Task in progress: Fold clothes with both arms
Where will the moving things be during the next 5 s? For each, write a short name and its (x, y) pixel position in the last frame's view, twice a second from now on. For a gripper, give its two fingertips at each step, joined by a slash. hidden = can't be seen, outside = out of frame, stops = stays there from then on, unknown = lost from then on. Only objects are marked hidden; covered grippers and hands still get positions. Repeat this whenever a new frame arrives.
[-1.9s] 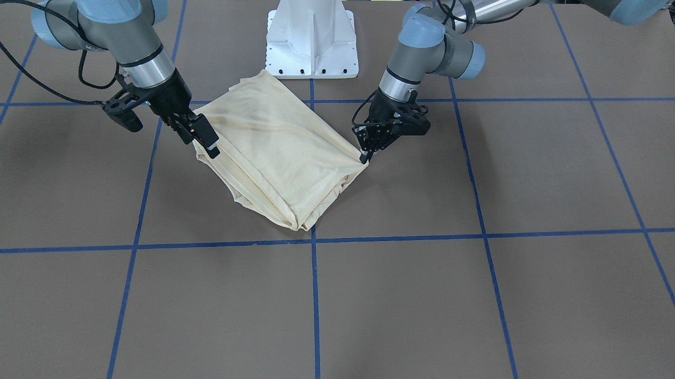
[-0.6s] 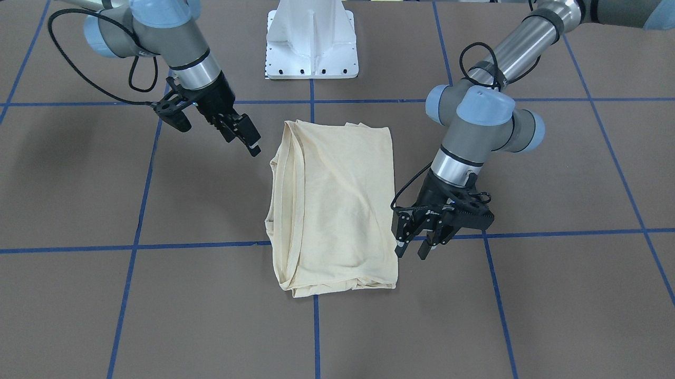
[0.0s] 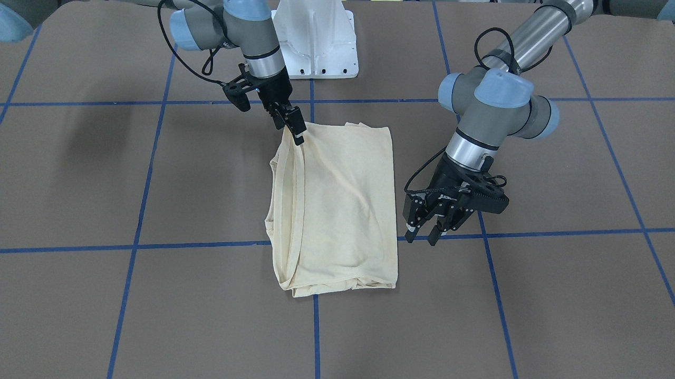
cream folded shirt: (333, 207) (333, 207) (333, 207) (333, 207) (333, 207) (332, 206) (330, 202) (327, 198) stops
robot's left gripper: (429, 244)/(408, 241) (429, 243)/(408, 240) (427, 242)/(406, 240) (427, 242)/(406, 240) (427, 242)/(406, 240) (427, 242)/(406, 240) (422, 234)/(402, 232) (399, 181)/(382, 178) (373, 133)/(360, 133) (374, 119)/(363, 121) (378, 117)/(366, 120)
robot's right gripper: (299, 144)/(282, 129) (302, 137)/(286, 121) (302, 136)/(286, 120) (301, 135)/(287, 120) (300, 136)/(288, 122) (297, 130)/(296, 130) (289, 125)/(289, 125) (283, 119)/(283, 118) stops

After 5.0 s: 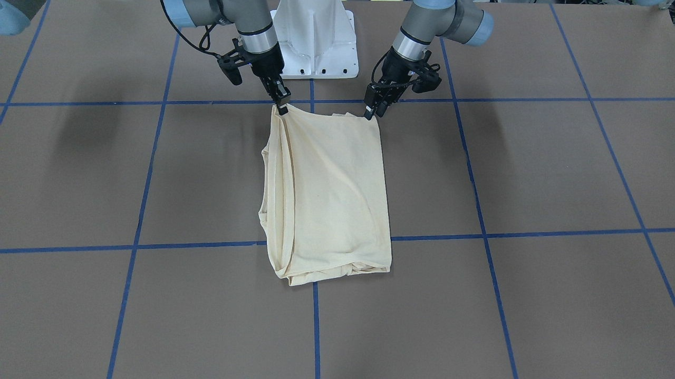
cream folded shirt: (326, 196) (326, 196) (326, 196) (325, 195) (324, 195) (323, 194) (325, 205) (328, 218) (324, 222) (321, 227) (321, 227)
robot's left gripper: (378, 117)/(366, 120) (376, 118)/(368, 120) (372, 119)/(372, 119) (377, 112)/(377, 112) (368, 92)/(368, 92) (374, 130)/(374, 130) (396, 190)/(396, 190) (399, 233)/(399, 233) (423, 265)/(414, 268) (439, 261)/(421, 263) (520, 243)/(497, 237)
robot's right gripper: (284, 114)/(283, 113) (284, 114)/(283, 113) (284, 113)/(284, 113) (283, 112)/(283, 111) (279, 98)/(278, 97) (270, 131)/(270, 130) (272, 192)/(272, 191) (272, 237)/(272, 236) (266, 295)/(256, 285) (227, 323)/(197, 294) (87, 308)/(48, 294)

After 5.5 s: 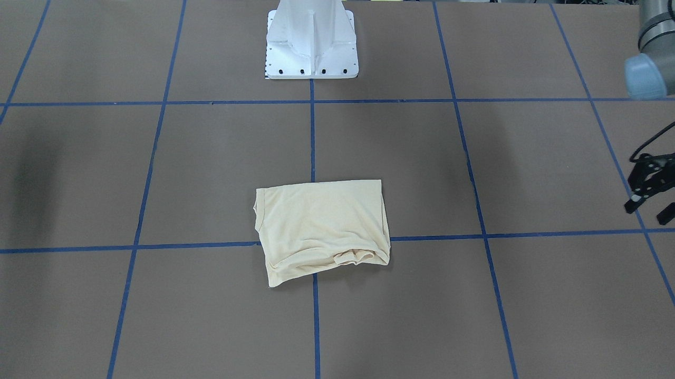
robot's left gripper: (655, 221)/(625, 211) outside outside outside stops

